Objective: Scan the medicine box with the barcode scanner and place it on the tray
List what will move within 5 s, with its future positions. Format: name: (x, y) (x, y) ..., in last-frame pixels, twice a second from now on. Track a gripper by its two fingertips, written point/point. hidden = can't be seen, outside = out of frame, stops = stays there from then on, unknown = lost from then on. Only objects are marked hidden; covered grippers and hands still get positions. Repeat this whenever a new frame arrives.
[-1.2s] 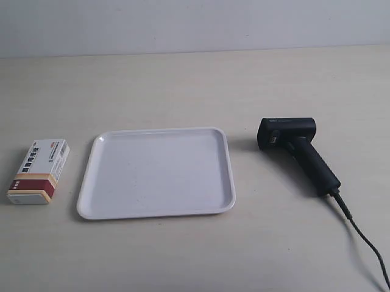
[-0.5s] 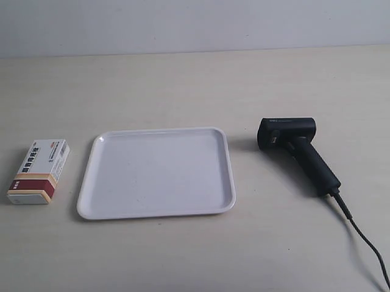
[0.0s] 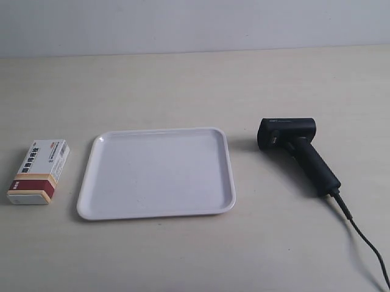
white and red medicine box: (39, 171) (39, 171) (54, 156) (119, 101) (144, 124) (143, 125) (140, 128) (139, 132) (141, 152) (143, 167) (144, 169)
black barcode scanner: (299, 152) (299, 152) (299, 152) (299, 152) (299, 152) (300, 150) (309, 141) (302, 142) (294, 151) (293, 155) (294, 155)
robot's left gripper: outside outside/(8, 144) (28, 166)/(60, 171) (123, 96)/(141, 126) (134, 113)/(148, 144) (133, 114)/(148, 145) (131, 116)/(145, 147) (125, 124)/(139, 155) (136, 153)/(149, 181) (129, 144)/(154, 193) (82, 66)/(90, 73)
robot's right gripper: outside outside outside (374, 131)/(384, 133) (282, 157)/(325, 154) (276, 147)/(310, 139) (289, 141)/(320, 132) (284, 137)/(314, 121) (276, 149)/(306, 140) (273, 151)/(312, 142) (315, 89)/(343, 83)

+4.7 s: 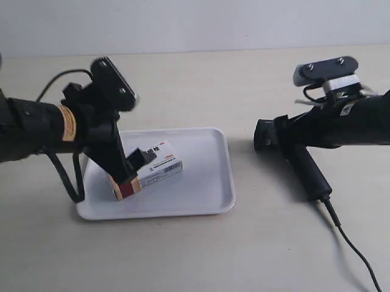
robot's left gripper: (122, 111)/(154, 160) (46, 88)/(48, 89) outside outside outside outside stops
robot's right gripper: (272, 133)/(320, 123) (369, 77)/(371, 76) outside outside outside outside outside outside outside stops

